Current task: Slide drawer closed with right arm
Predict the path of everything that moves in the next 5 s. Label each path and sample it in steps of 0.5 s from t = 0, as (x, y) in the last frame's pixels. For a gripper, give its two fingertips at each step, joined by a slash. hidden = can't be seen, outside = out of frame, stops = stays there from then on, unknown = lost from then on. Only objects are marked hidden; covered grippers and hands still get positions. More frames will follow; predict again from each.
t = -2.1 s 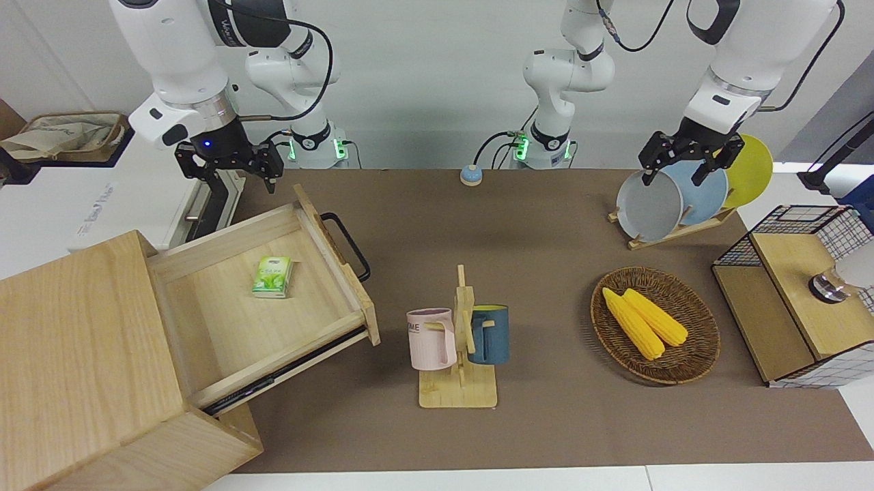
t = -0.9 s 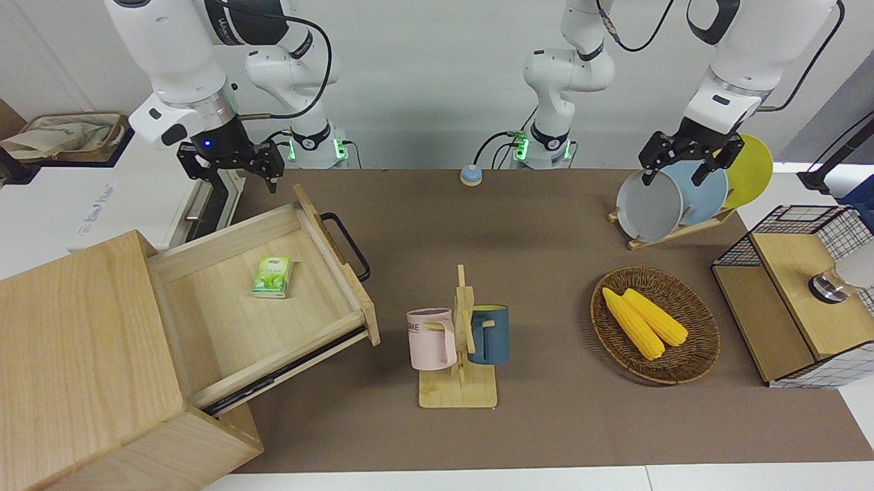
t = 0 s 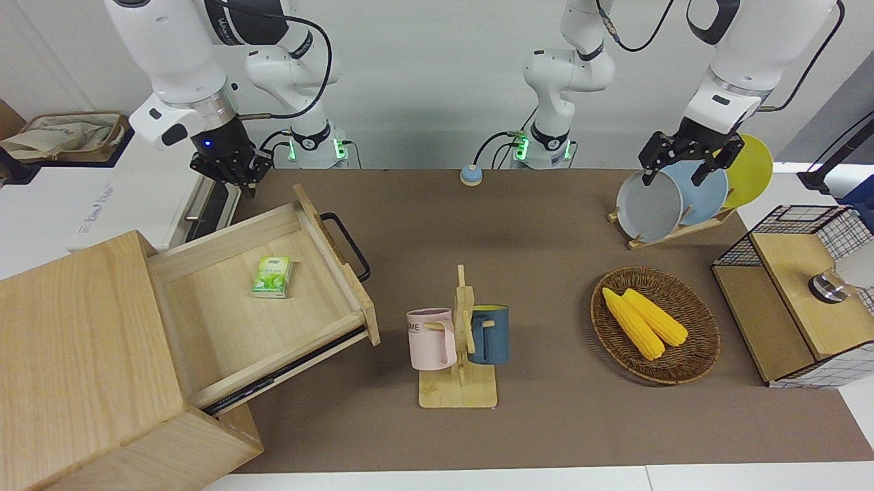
wooden drawer with black handle: (258, 296) (258, 296) (258, 296) (258, 296) (258, 296) (258, 296) (258, 296) (258, 296) (257, 296) (251, 300) (223, 312)
small green packet: (272, 277) (272, 277) (272, 277) (272, 277) (272, 277) (272, 277) (272, 277) (272, 277) (271, 277) (264, 280) (234, 293)
robot's right gripper: (251, 194)/(251, 194) (250, 183)/(250, 183) (255, 161)/(256, 161) (299, 161)/(300, 161) (356, 179)/(357, 179) (395, 207)/(395, 207) (402, 229)/(402, 229) (390, 239)/(390, 239) (374, 251)/(374, 251) (364, 259)/(364, 259) (339, 270)/(339, 270)

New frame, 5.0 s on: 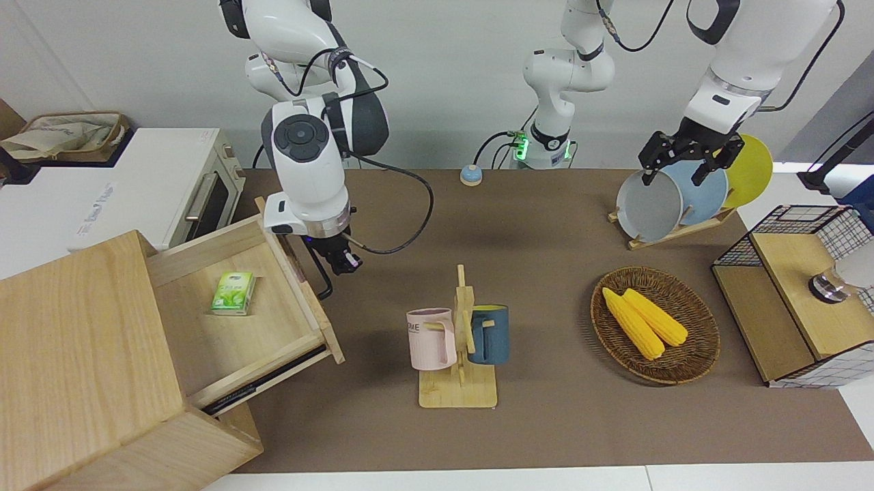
wooden drawer with black handle: (223, 312) (202, 321) (182, 331) (161, 341) (137, 352) (120, 360) stops
small green packet: (234, 293) (212, 302) (191, 312) (171, 321) hidden hidden hidden hidden hidden hidden hidden
robot's right gripper: (339, 270)/(339, 270) (320, 278)/(320, 279) (294, 286)/(294, 286) (274, 291)/(274, 291) (250, 294)/(250, 294) (231, 296)/(232, 296) (229, 296)/(229, 296) (229, 296)/(229, 296) (238, 296)/(238, 296) (286, 275)/(286, 275) (276, 242)/(277, 242)

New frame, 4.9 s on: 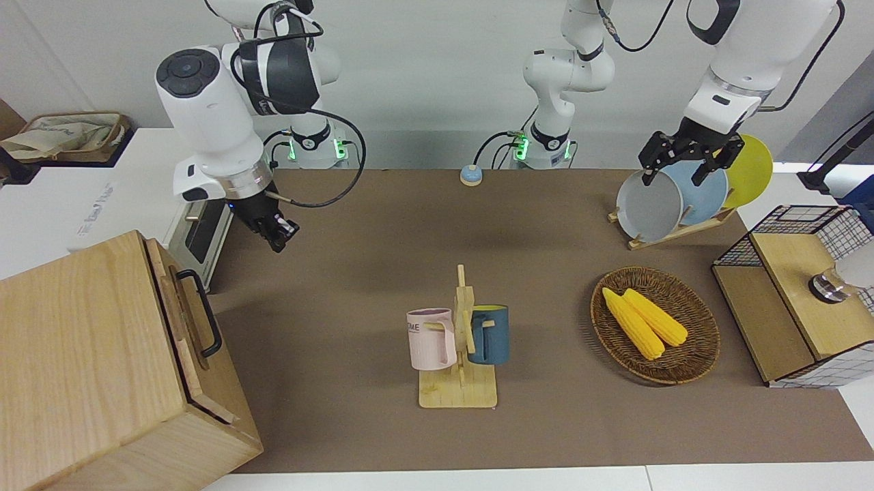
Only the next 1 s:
robot's right gripper: (278, 246)/(279, 246) (262, 213)/(263, 213) (263, 186)/(264, 186)

